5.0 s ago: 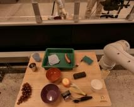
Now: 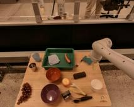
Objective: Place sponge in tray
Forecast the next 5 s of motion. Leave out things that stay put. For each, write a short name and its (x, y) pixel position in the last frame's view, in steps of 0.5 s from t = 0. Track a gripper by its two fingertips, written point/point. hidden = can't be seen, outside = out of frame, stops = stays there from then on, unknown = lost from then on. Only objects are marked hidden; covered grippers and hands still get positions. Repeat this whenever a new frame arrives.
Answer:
robot's right gripper: (94, 68)/(88, 56) (94, 67)/(87, 56) (94, 66)/(87, 55) (93, 66)/(87, 56) (93, 67)/(86, 56) (91, 64)/(86, 56) (91, 65)/(85, 56) (90, 64)/(86, 54) (88, 67)/(88, 57) (89, 66)/(89, 56) (90, 64)/(90, 58)

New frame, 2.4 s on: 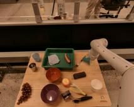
teal sponge: (88, 60) (87, 60) (86, 60) (87, 60) (87, 60) (87, 60) (86, 59) (84, 59) (82, 58) (80, 58) (78, 57)
robot's right gripper: (91, 64)/(86, 57) (91, 66)/(85, 56) (91, 64)/(85, 54) (89, 67)/(87, 56) (89, 66)/(89, 56) (90, 65)/(90, 58) (90, 63)/(90, 60) (90, 62)/(91, 61) (91, 59)/(91, 59) (89, 58)/(89, 57) (86, 56)/(85, 55)

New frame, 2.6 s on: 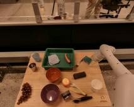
teal sponge: (87, 60) (85, 59) (84, 59) (82, 58) (80, 57) (78, 57) (76, 56) (74, 56) (72, 55) (70, 54) (68, 54)
robot's right gripper: (90, 64)/(90, 58) (90, 63)/(90, 60) (91, 61)/(91, 61) (90, 59)/(90, 58) (88, 57)/(88, 56) (85, 56)/(85, 55) (82, 55)/(82, 54) (78, 54)/(78, 53) (75, 53)/(75, 53) (73, 53)/(73, 53) (72, 56)/(70, 51)

